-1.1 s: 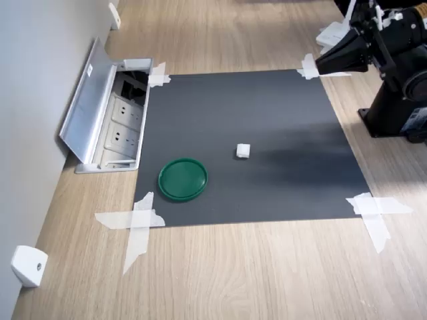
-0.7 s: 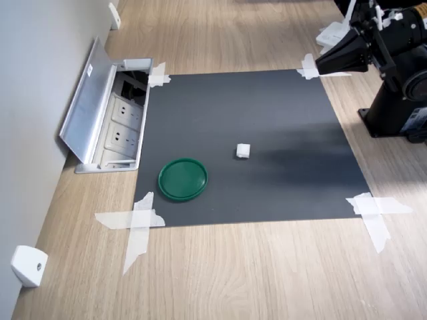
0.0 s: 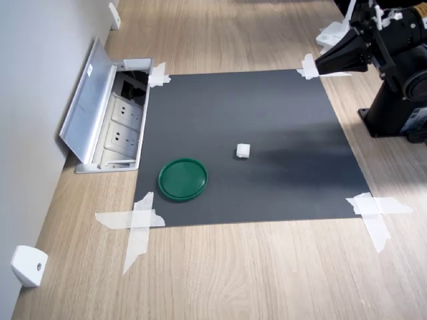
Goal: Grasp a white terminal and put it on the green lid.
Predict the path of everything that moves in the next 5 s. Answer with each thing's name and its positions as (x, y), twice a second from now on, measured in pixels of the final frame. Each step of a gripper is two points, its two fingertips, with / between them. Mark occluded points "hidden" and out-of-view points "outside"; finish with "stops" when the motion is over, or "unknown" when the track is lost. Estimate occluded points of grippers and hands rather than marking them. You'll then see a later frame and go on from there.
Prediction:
white terminal block: (243, 151) (243, 151) (243, 151) (243, 151) (243, 151) (243, 151) (243, 151) (243, 151) (243, 151) (246, 150) (225, 137)
gripper: (318, 69)/(318, 69) (302, 70)/(302, 70) (312, 70)/(312, 70) (308, 73)/(285, 67) (282, 78)/(245, 70) (268, 111)/(229, 105) (264, 141)/(228, 137) (263, 151)/(230, 144) (260, 154)/(229, 146) (252, 152)/(236, 148) (244, 137)/(229, 133)

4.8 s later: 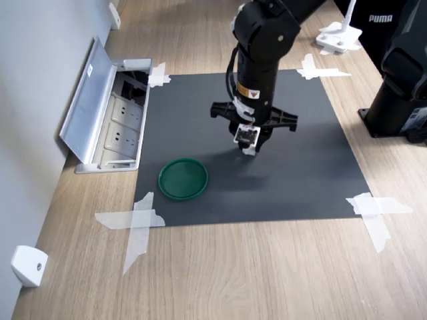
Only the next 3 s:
white terminal block: (250, 149) (188, 119) (178, 158) (185, 174) (186, 182) stops
gripper: (256, 148)/(242, 145) (200, 120)/(184, 114) (189, 163)/(175, 157) (194, 173)/(180, 168) (202, 172)/(171, 159) (196, 127)/(183, 117) (263, 63)/(263, 63)

